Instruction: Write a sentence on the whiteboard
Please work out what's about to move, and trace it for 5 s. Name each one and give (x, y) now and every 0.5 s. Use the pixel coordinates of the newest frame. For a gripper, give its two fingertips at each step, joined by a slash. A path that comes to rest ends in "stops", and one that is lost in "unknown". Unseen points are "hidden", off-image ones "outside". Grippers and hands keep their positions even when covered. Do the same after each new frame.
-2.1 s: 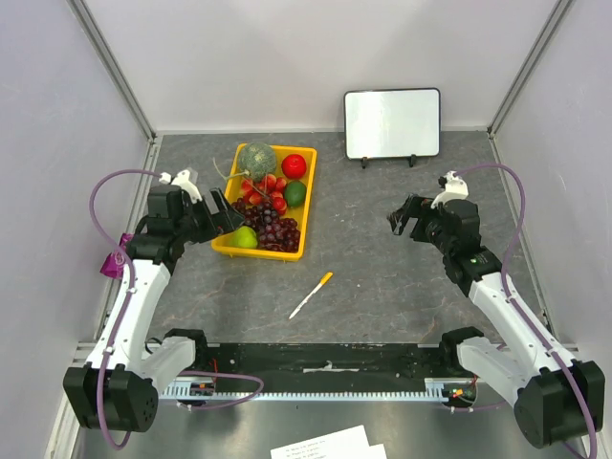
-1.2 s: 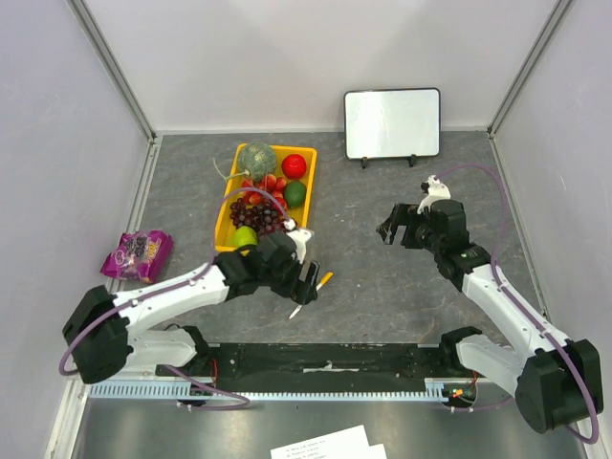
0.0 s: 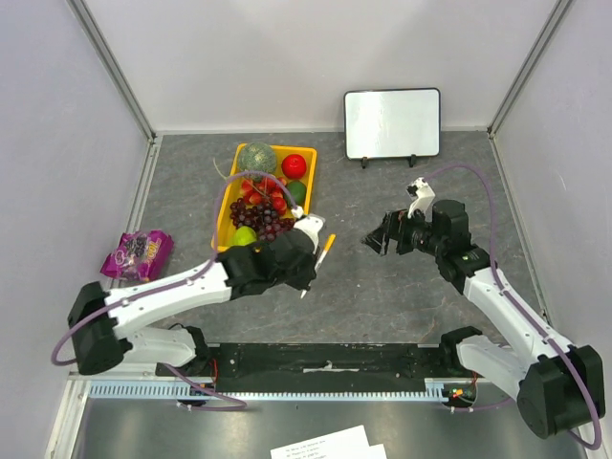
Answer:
white marker with yellow cap: (318, 266) (327, 241) (335, 243) (337, 239) (328, 236) (329, 249) (340, 259) stops
robot's left gripper: (314, 275)/(314, 275) (324, 251)/(324, 251) (332, 262)/(332, 262) (329, 267)/(340, 274) (327, 273)/(327, 273) (325, 287)/(325, 287) (331, 297)/(331, 297) stops
robot's right gripper: (362, 239)/(384, 233) (337, 239)/(342, 224) (330, 236)/(330, 236) (334, 230)/(334, 230) (330, 238)/(340, 224) (330, 249)/(327, 228) (333, 265)/(326, 248) (333, 270)/(330, 263) (335, 274)/(334, 272) (334, 272)/(333, 268) (333, 268)/(333, 266)

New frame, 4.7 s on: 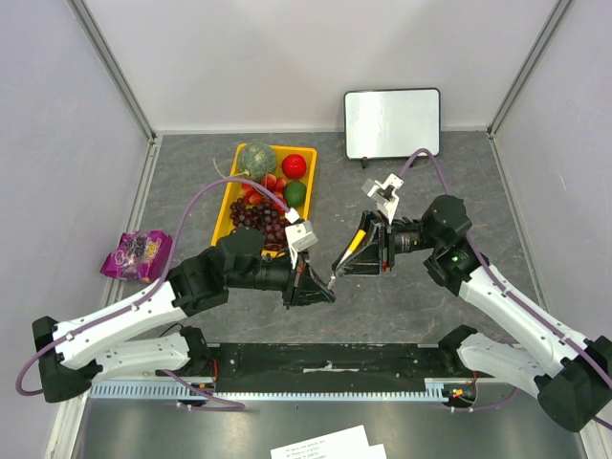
white marker with yellow cap: (345, 259) (344, 257) (345, 254) (357, 248) (334, 224) (298, 201) (292, 202) (287, 204) (287, 206) stops
robot's left gripper: (335, 297)/(335, 297) (333, 294)/(335, 297) (321, 269)/(339, 291) (326, 264)/(347, 281) (343, 258)/(343, 258) (300, 233)/(300, 233) (297, 240)/(297, 240) (294, 241)/(294, 241) stops
robot's right gripper: (335, 271)/(332, 266) (333, 267)/(332, 266) (340, 253)/(341, 252) (350, 251)/(350, 250) (341, 245)/(348, 238) (349, 223)/(374, 217) (353, 199)/(380, 197) (355, 177)/(375, 177) (355, 172)/(371, 173) (362, 165)/(368, 165) (367, 168)/(368, 168)

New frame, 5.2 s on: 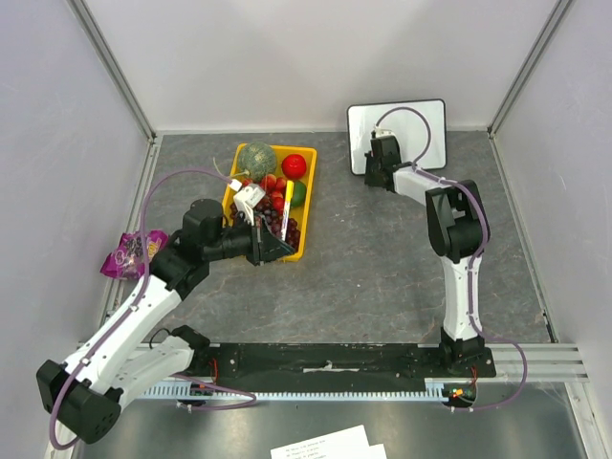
white marker with yellow cap: (287, 212) (284, 219) (282, 220) (280, 221) (281, 221) (281, 222) (288, 224) (305, 236) (319, 247) (323, 250) (323, 253)
black-framed whiteboard: (397, 137) (405, 170) (399, 201) (384, 220) (360, 226) stops
robot's left gripper: (293, 249)/(293, 249) (292, 257)/(292, 257) (291, 258)/(291, 258) (290, 260)/(290, 260) (290, 260)/(290, 260) (290, 261)/(290, 261) (293, 263)/(293, 263) (305, 277)/(305, 277) (314, 288)/(314, 288) (317, 291)/(317, 291) (314, 283)/(317, 298)
robot's right gripper: (371, 180)/(373, 181) (376, 215)/(378, 215) (365, 252)/(368, 252) (349, 269)/(351, 269) (320, 276)/(330, 276) (322, 290)/(351, 288) (322, 247)/(347, 234) (305, 247)/(310, 233) (310, 262)/(310, 252) (312, 260)/(312, 259) (315, 260)/(315, 258)

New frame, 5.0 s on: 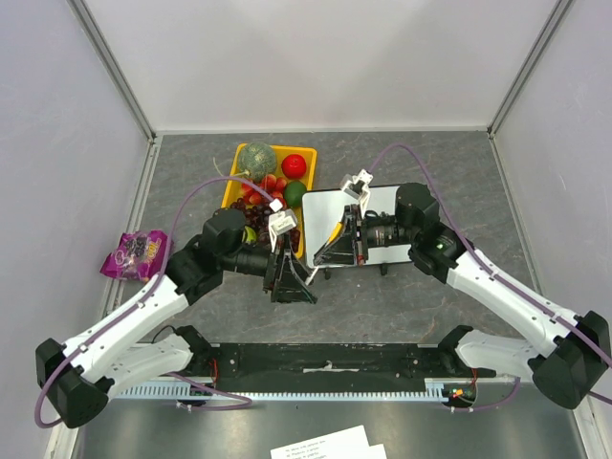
white marker with yellow cap: (323, 253) (357, 225) (394, 215) (396, 216) (398, 215) (396, 216) (393, 217) (391, 218) (390, 221) (391, 224) (392, 229)
black-framed whiteboard: (360, 227) (360, 227) (360, 227) (360, 227) (360, 227) (360, 228) (361, 230) (359, 244) (337, 269) (328, 279) (327, 281)
robot's left gripper: (313, 282)/(316, 298) (296, 267)/(312, 277) (305, 284)/(327, 288) (314, 291)/(336, 295) (326, 282)/(342, 284) (325, 276)/(340, 277) (326, 273)/(326, 273) (320, 292)/(321, 292) (297, 320)/(298, 320) (279, 335)/(299, 334) (284, 327)/(314, 330)
robot's right gripper: (315, 259)/(315, 257) (352, 223)/(354, 222) (388, 213)/(391, 213) (386, 215)/(389, 214) (392, 212)/(395, 212) (388, 212)/(391, 212) (386, 214)/(388, 214) (386, 215)/(388, 214) (386, 218)/(388, 218) (386, 220)/(388, 219) (387, 226)/(389, 226)

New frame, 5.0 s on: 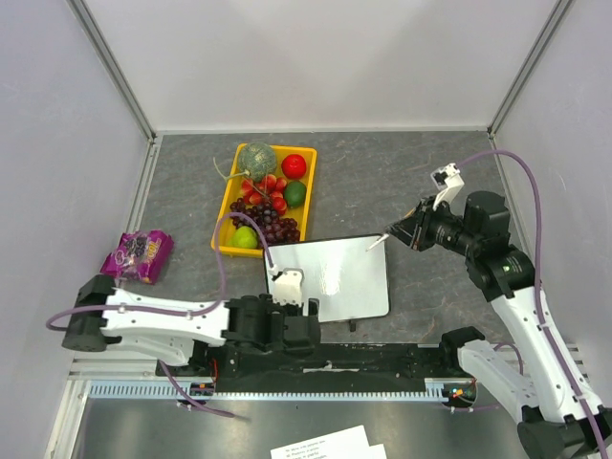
white marker with yellow cap: (392, 229) (400, 245) (398, 248) (391, 246) (385, 241) (383, 241) (382, 243) stops
robot's left gripper: (285, 327)/(315, 330) (287, 327)/(314, 334) (298, 299)/(323, 304) (280, 264)/(301, 266) (263, 264)/(277, 262) (264, 268)/(274, 267) (260, 271)/(271, 267) stops
robot's right gripper: (387, 227)/(389, 227) (394, 243)/(396, 242) (392, 248)/(394, 247) (384, 245)/(386, 244) (379, 239)/(381, 238) (377, 240)/(379, 239) (375, 241)/(376, 239) (376, 243)/(378, 241) stops

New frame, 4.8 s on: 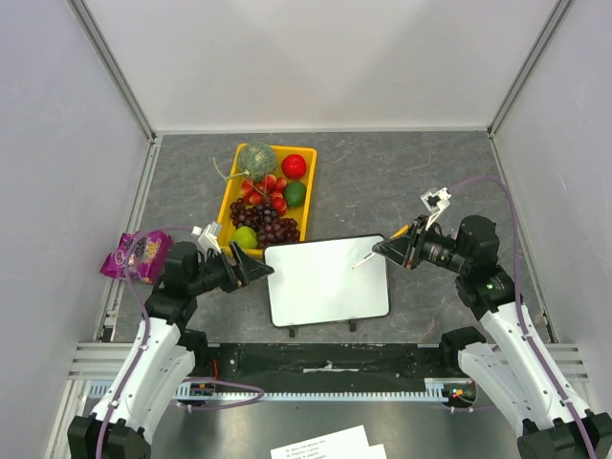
white marker with yellow cap: (380, 247) (379, 247) (377, 247) (376, 247) (376, 247) (376, 247) (376, 247) (376, 248) (363, 247) (328, 258) (312, 249)
robot's left gripper: (257, 275)/(271, 269) (263, 277)/(275, 272) (267, 273)/(278, 272) (268, 275)/(279, 274) (268, 275)/(279, 274) (268, 275)/(279, 274) (270, 276)/(278, 276) (274, 278)/(277, 278) (275, 281)/(276, 281) stops
robot's right gripper: (375, 246)/(376, 245) (373, 246)/(375, 245) (372, 246)/(373, 245) (371, 245)/(372, 243) (371, 245)/(372, 244) (370, 246)/(372, 245) (370, 248)/(372, 247) (370, 248)/(372, 247) (357, 246)/(358, 245) (319, 258)/(321, 256) (303, 248)/(305, 246)

